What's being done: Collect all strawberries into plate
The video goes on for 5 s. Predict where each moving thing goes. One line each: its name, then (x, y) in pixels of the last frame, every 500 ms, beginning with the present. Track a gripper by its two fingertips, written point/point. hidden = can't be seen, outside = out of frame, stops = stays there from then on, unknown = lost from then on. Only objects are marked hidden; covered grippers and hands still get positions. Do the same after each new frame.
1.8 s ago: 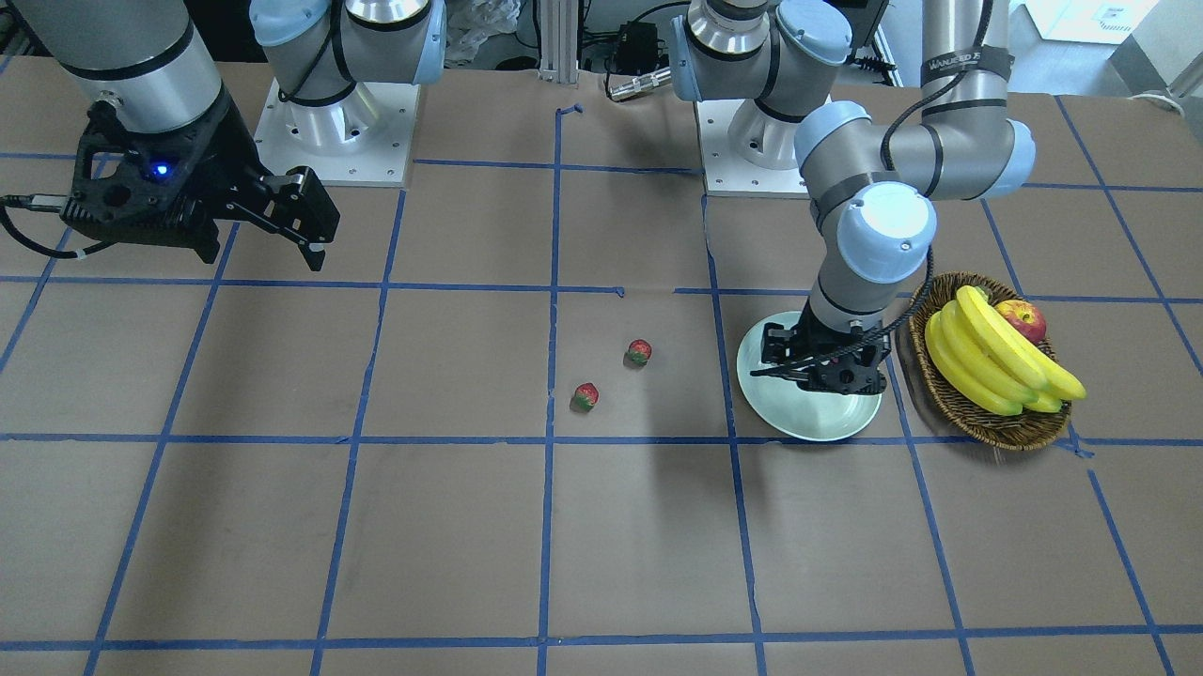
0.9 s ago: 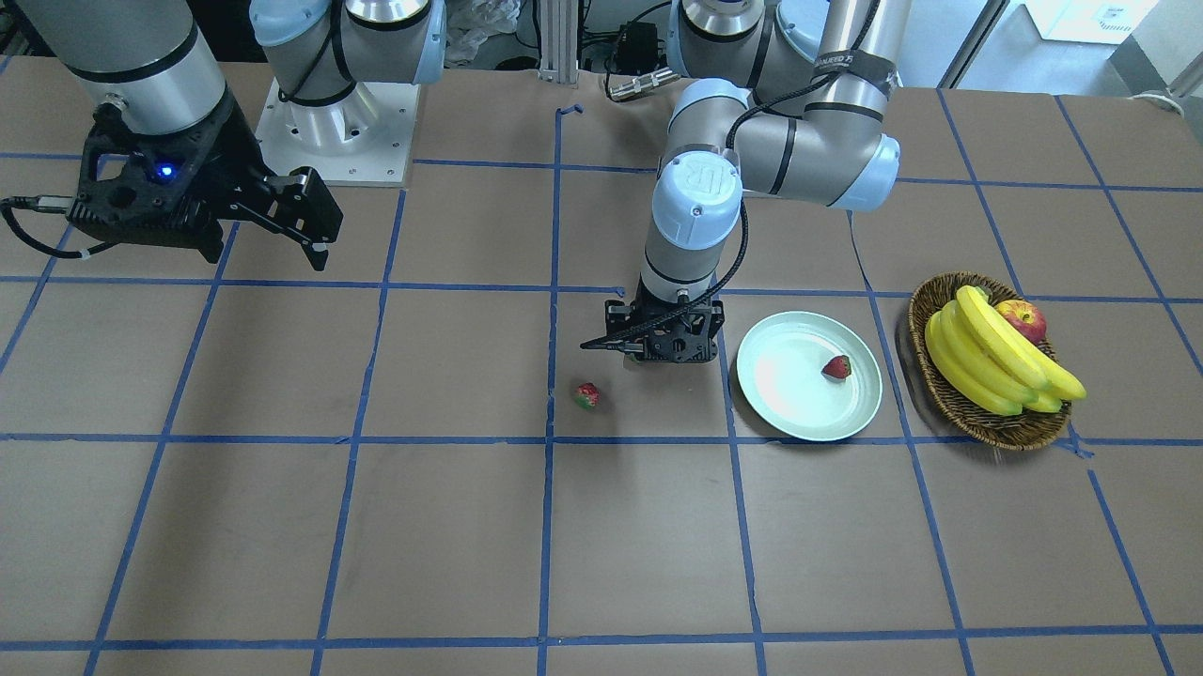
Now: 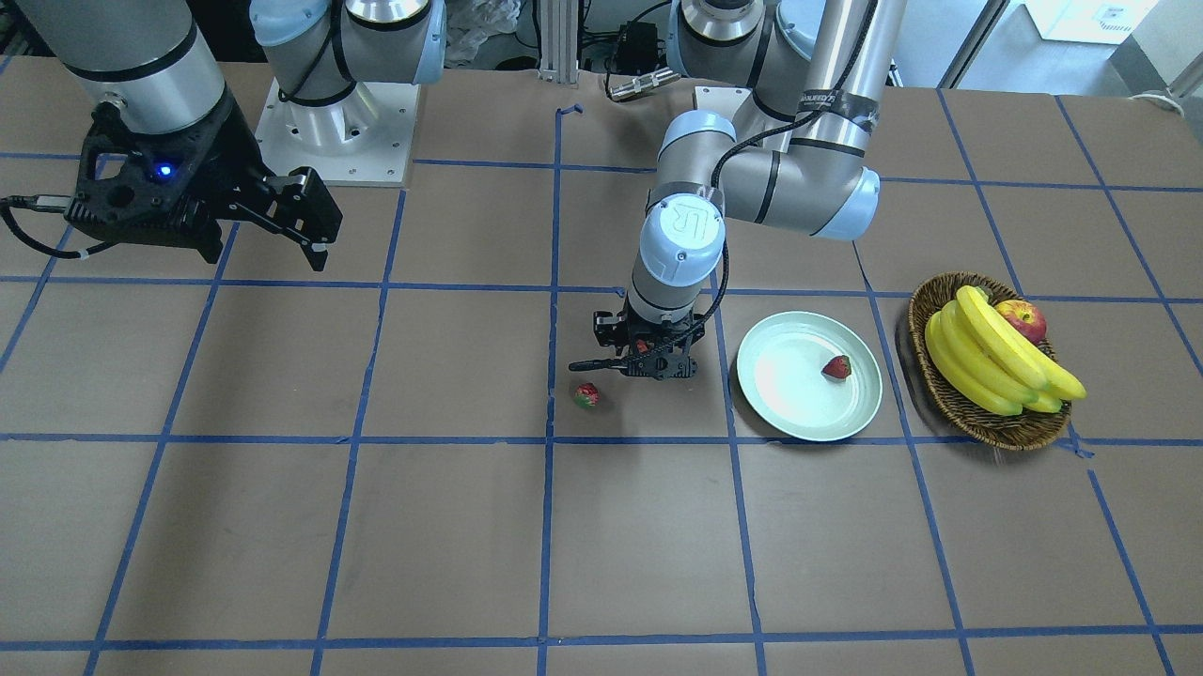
red strawberry: (641, 349) (679, 348) (716, 347) (754, 346) (794, 350) (805, 355) stops
robot's left gripper: (658, 348)/(617, 347) (647, 345)/(625, 345) (673, 348)/(651, 347) (763, 346)/(740, 344) (804, 345)/(782, 343) (815, 350)/(794, 348) (826, 355)/(790, 351) (812, 367)/(754, 363) (715, 375)/(658, 378) (635, 399)/(581, 403) (602, 400)/(556, 403)

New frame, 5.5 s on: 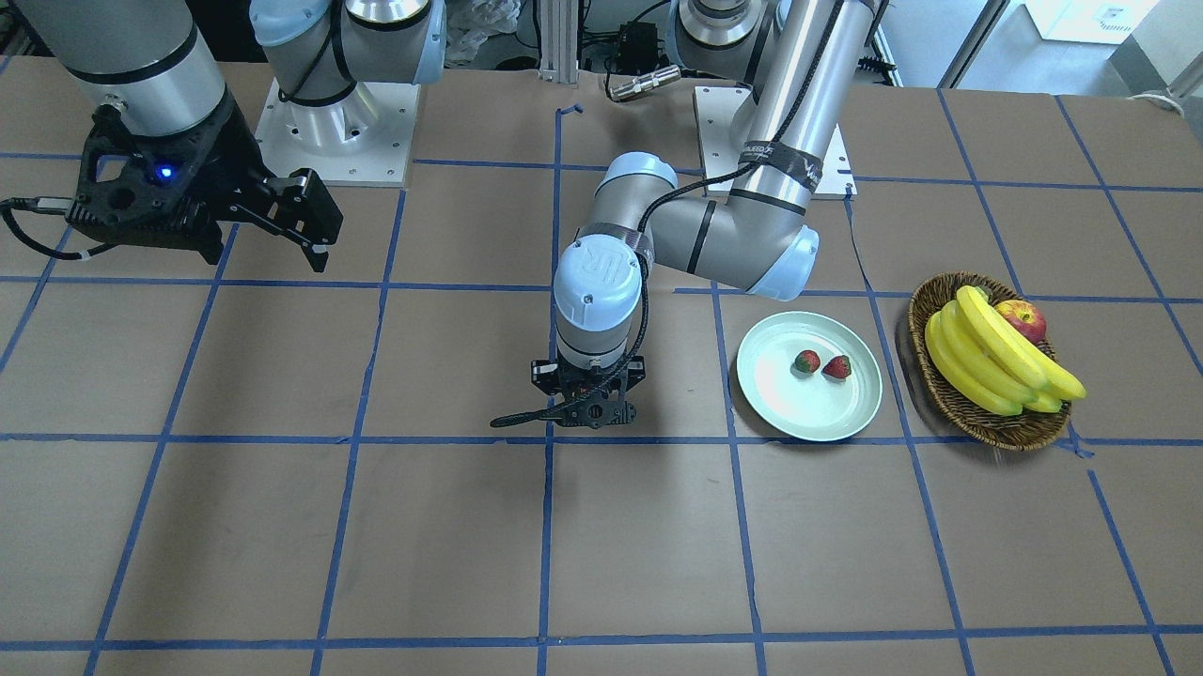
robot's left gripper: (602, 393)/(567, 395) (598, 393)/(575, 394) (636, 384)/(613, 384) (732, 359)/(709, 358) (785, 337)/(762, 335) (787, 347)/(765, 345) (808, 355)/(761, 351) (855, 336)/(778, 329) (878, 263)/(789, 253) (871, 271)/(778, 262) (868, 269)/(776, 261)

